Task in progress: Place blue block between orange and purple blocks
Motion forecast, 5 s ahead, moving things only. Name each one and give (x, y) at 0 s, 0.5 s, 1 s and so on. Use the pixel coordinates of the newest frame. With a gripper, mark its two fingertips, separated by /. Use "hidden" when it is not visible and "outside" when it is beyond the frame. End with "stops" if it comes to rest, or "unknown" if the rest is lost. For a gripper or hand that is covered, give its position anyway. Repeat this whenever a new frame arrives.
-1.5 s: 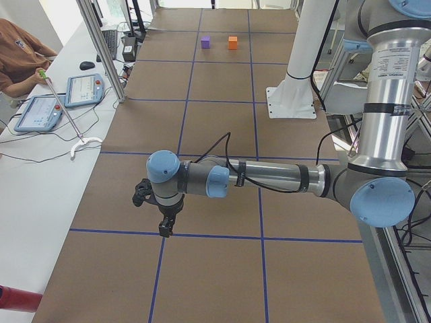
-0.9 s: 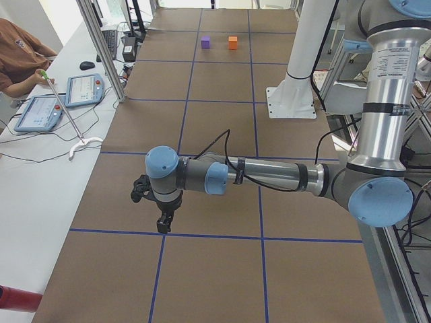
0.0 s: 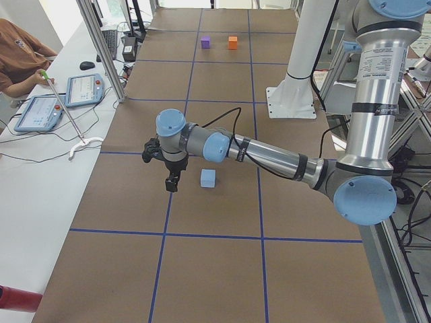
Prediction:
light blue block: (208, 178) (208, 178) (208, 178) (208, 178) (208, 178) (208, 178) (207, 174) (203, 155) (199, 125) (196, 95) (198, 93)
robot's left gripper: (174, 191)/(183, 171) (183, 178)/(188, 159) (196, 178)/(198, 160) (203, 180)/(204, 163) (206, 183)/(207, 167) (208, 186)/(209, 171) (207, 182)/(208, 171) (204, 162)/(205, 153) (195, 126)/(196, 118) (197, 97)/(197, 91) (198, 93)/(198, 87)

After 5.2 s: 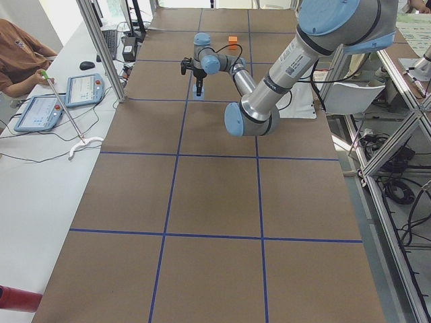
robot's left gripper: (199, 96)/(199, 90) (202, 100)/(202, 94) (204, 100)/(204, 93) (197, 99)/(198, 88) (176, 110)/(180, 98) (162, 139)/(167, 125) (156, 169)/(162, 153) (156, 182)/(163, 165) stops
robot's right gripper: (212, 11)/(212, 6) (212, 11)/(212, 6) (211, 10)/(211, 5) (206, 9)/(205, 5) (199, 13)/(198, 8) (192, 31)/(194, 27) (197, 62)/(199, 55) (201, 88)/(204, 79) (202, 100)/(204, 90) stops

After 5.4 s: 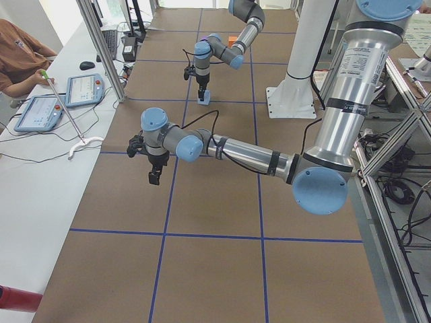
light blue block: (203, 98) (204, 81) (204, 64) (205, 49) (209, 34) (212, 29) (215, 31) (216, 35) (218, 39) (219, 42) (220, 44)
robot's right gripper: (203, 103)/(205, 94) (202, 101)/(204, 95) (202, 78)/(203, 72) (203, 49)/(203, 44) (206, 35)/(206, 31) (212, 33)/(212, 29) (213, 36)/(213, 32) (215, 40)/(215, 36) (218, 44)/(217, 39) (219, 46)/(218, 42) (219, 48)/(218, 43)

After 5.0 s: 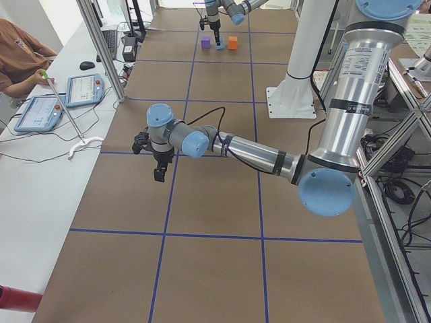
robot's left gripper: (162, 181)/(169, 164) (162, 181)/(169, 164) (162, 181)/(169, 164) (162, 180)/(169, 162) (161, 188)/(166, 169) (161, 202)/(165, 181) (164, 215)/(169, 194) (172, 235)/(181, 213) (179, 241)/(187, 217) stops
robot's right gripper: (219, 48)/(218, 43) (219, 48)/(219, 43) (217, 46)/(216, 38) (210, 33)/(210, 26) (205, 22)/(206, 15) (206, 17)/(208, 11) (208, 11)/(210, 6) (214, 9)/(215, 4) (219, 10)/(220, 6) stops

